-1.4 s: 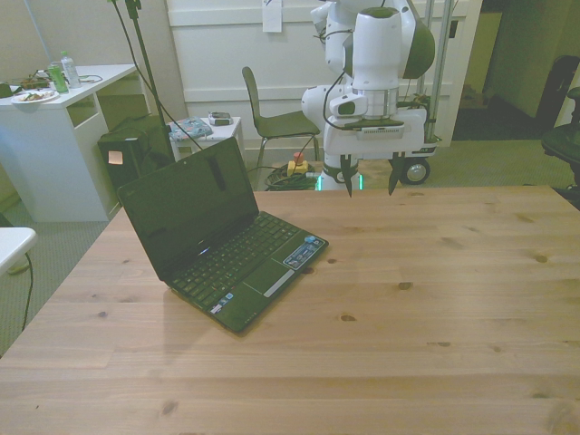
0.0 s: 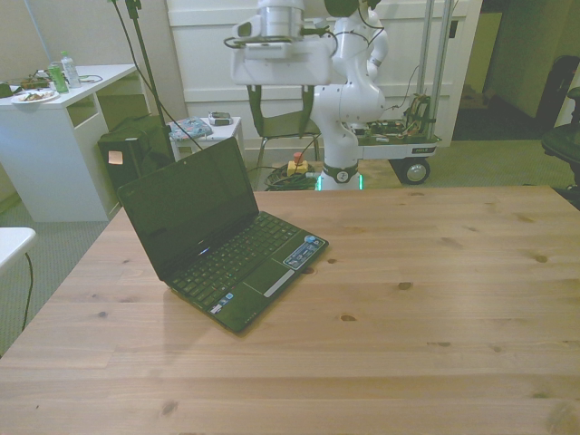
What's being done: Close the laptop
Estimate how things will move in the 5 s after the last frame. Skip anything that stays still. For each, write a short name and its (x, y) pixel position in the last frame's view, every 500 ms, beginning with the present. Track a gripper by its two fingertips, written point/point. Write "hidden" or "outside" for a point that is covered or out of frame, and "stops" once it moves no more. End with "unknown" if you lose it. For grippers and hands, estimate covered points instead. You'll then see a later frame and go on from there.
black laptop: (219, 234) (219, 234) (219, 234) (219, 234) (219, 234) (219, 234) (219, 234) (221, 235) (231, 241) (242, 253) (246, 264)
gripper: (260, 127)/(297, 129) (203, 90)/(232, 91) (171, 96)/(193, 98) (151, 109)/(168, 111) (138, 139)/(158, 143) (152, 153)/(174, 156) (176, 159)/(187, 161) (182, 168)/(185, 168) (193, 195)/(193, 195) (199, 233)/(199, 233) (259, 271)/(259, 271)

